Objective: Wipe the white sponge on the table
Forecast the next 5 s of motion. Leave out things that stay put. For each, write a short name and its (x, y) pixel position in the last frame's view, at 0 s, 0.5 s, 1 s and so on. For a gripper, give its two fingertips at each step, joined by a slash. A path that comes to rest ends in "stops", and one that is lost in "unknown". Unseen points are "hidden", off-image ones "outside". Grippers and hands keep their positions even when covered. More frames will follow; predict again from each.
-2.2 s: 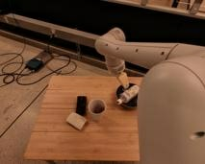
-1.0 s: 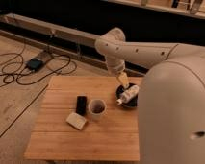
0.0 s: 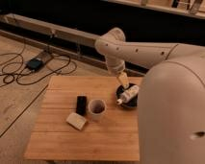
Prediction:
robot's right gripper: (125, 89)/(111, 76) (118, 88)/(102, 77) (103, 94)/(84, 85) (94, 107)/(73, 101) (91, 118)/(69, 112) (88, 123)/(66, 117) (88, 123)/(66, 117) (83, 124)/(61, 117) (83, 128)/(62, 118) (83, 133)/(64, 121) (84, 131)/(67, 118)

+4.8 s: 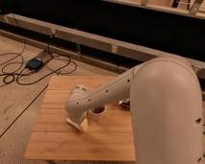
white sponge: (77, 121) (77, 121) (77, 121) (77, 121) (77, 121) (74, 121) (72, 122) (67, 124) (56, 130) (50, 139) (63, 138)
robot's right gripper: (84, 132)/(66, 119) (84, 130)/(67, 117) (84, 130)/(68, 117) (83, 129)/(69, 118) (79, 126)/(74, 123) (75, 125)/(74, 124) (74, 127)/(72, 127) (69, 126)/(68, 125) (58, 131)/(57, 131) (54, 142)/(52, 143) (67, 140)/(66, 141)

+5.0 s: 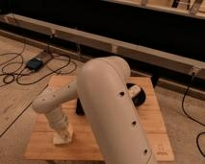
white sponge: (63, 138) (69, 128) (63, 121) (53, 122) (50, 131) (50, 142) (64, 141) (73, 129) (66, 122) (53, 123) (53, 130)
robot's right gripper: (67, 140)/(66, 141) (73, 130)/(72, 130) (69, 123)/(68, 123) (57, 124)/(56, 124) (48, 132)/(47, 132) (53, 143)/(52, 144) (69, 142)/(67, 143) (79, 130)/(77, 130) (70, 123)/(69, 124) (58, 125)/(56, 125) (58, 131)/(56, 132)

